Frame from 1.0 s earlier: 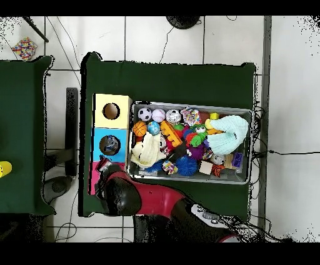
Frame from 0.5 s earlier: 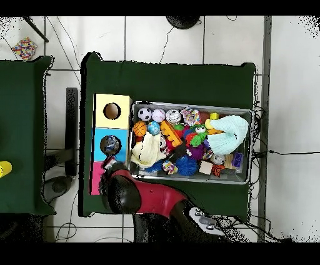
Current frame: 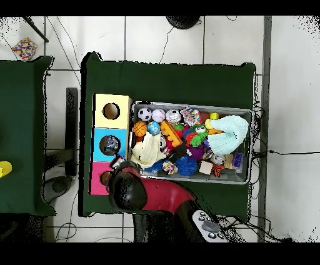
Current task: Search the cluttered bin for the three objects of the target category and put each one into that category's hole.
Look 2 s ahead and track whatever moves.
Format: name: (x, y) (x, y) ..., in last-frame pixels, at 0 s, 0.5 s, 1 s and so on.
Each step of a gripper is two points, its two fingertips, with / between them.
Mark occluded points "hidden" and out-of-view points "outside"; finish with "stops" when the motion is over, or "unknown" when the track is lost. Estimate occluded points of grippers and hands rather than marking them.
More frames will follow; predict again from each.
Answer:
gripper: (122, 157)/(130, 163) (133, 150)/(141, 156) (138, 143)/(146, 150) (140, 143)/(148, 150) (140, 143)/(148, 150)

